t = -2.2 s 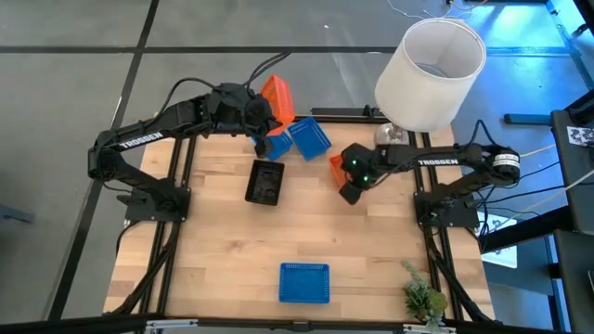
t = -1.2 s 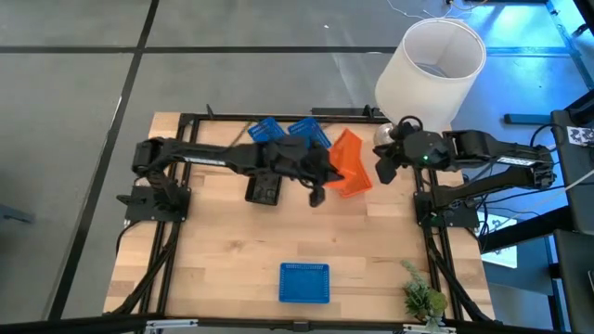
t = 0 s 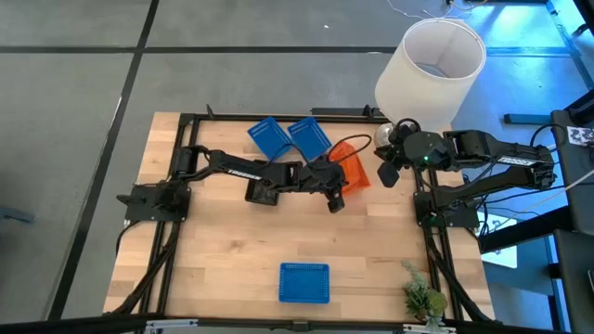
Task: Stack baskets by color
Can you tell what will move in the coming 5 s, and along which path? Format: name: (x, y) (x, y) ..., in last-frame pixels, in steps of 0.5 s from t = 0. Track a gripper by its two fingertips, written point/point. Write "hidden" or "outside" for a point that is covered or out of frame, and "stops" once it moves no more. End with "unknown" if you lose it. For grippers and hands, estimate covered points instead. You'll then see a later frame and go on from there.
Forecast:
orange plastic basket: (345, 167) (336, 166) (329, 167) stops
orange plastic basket: (348, 173) (336, 171) (328, 170) stops
robot's left gripper: (349, 182)/(349, 182) (337, 184)/(337, 184) (334, 179)/(334, 180) (334, 177)/(335, 180) (335, 183)/(337, 186) (300, 204)/(300, 208) (291, 246)/(290, 250) (291, 264)/(290, 268) (297, 261)/(297, 267) (304, 259)/(303, 265) (304, 262)/(303, 267)
robot's right gripper: (374, 153)/(376, 150) (374, 153)/(376, 150) (374, 153)/(376, 150) (375, 153)/(376, 150) (375, 153)/(377, 151) (371, 179)/(371, 176) (373, 190)/(372, 187) (376, 199)/(375, 198) stops

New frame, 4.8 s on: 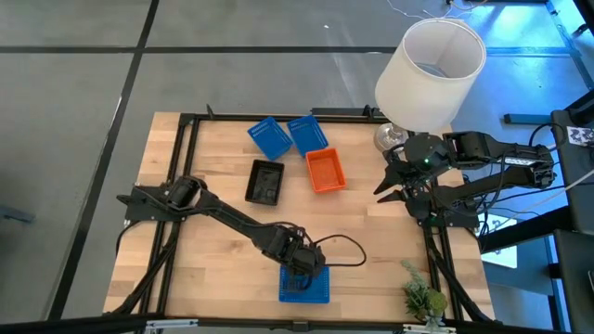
blue plastic basket: (304, 283) (305, 285) (300, 261) (284, 166) (274, 129) (270, 133) (270, 137) stops
robot's left gripper: (304, 261)/(303, 267) (304, 267)/(304, 271) (294, 247)/(294, 247) (270, 154)/(270, 154) (258, 124)/(258, 124) (260, 144)/(260, 144) (259, 143)/(259, 143) (258, 141)/(260, 140) (262, 134)/(264, 134) (263, 140)/(265, 141) (263, 141)/(265, 141)
robot's right gripper: (378, 202)/(375, 195) (378, 202)/(375, 195) (378, 201)/(375, 194) (372, 182)/(371, 174) (367, 178)/(367, 169) (367, 173)/(366, 165) (367, 173)/(366, 165) (367, 173)/(366, 165) (327, 148)/(330, 142) (304, 133)/(308, 129) (314, 129)/(319, 126)

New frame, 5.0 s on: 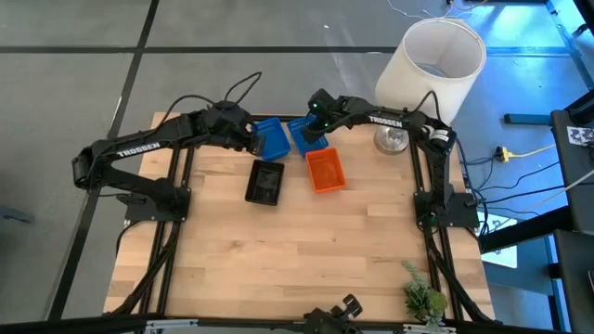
blue plastic basket: (307, 135) (307, 135) (306, 136) (302, 129) (279, 107) (266, 124) (268, 131) (274, 135) (278, 138) stops
robot's right gripper: (314, 129)/(319, 126) (317, 131)/(322, 128) (316, 141)/(320, 138) (315, 128)/(315, 128) (290, 111)/(290, 111) (279, 127)/(279, 127) (281, 133)/(281, 133) (288, 135)/(288, 135) (290, 136)/(293, 135) (284, 131)/(287, 129) (285, 145)/(287, 143)

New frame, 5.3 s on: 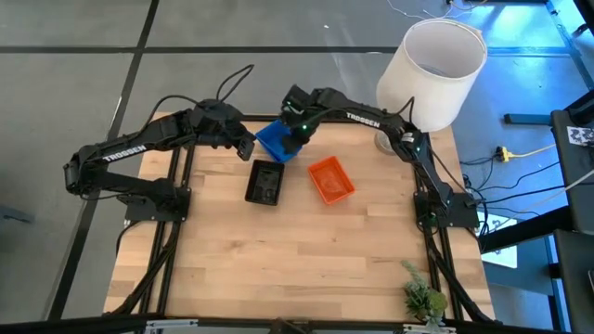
robot's left gripper: (255, 135)/(256, 136) (255, 135)/(256, 136) (251, 134)/(252, 135) (228, 140)/(228, 140) (219, 145)/(219, 145) (224, 152)/(224, 152) (227, 157)/(227, 157) (229, 159)/(229, 159) (232, 161)/(232, 161) (235, 163)/(235, 163) (237, 166)/(237, 166)
robot's right gripper: (285, 153)/(287, 152) (286, 143)/(288, 141) (287, 152)/(287, 152) (314, 134)/(314, 134) (395, 124)/(395, 124) (422, 132)/(422, 132) (446, 146)/(446, 146) (455, 157)/(455, 157) (425, 176)/(425, 176) (391, 196)/(391, 196) (379, 206)/(379, 206)

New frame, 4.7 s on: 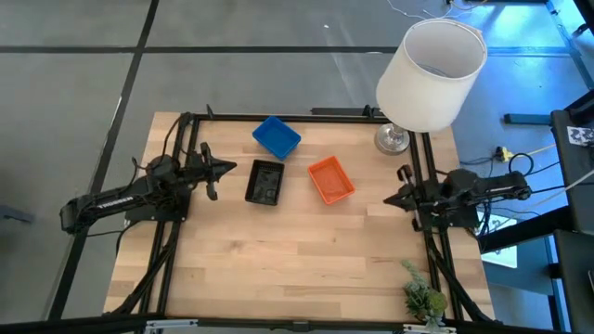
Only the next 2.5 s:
robot's left gripper: (236, 164)/(236, 164) (237, 165)/(237, 165) (231, 152)/(231, 152) stops

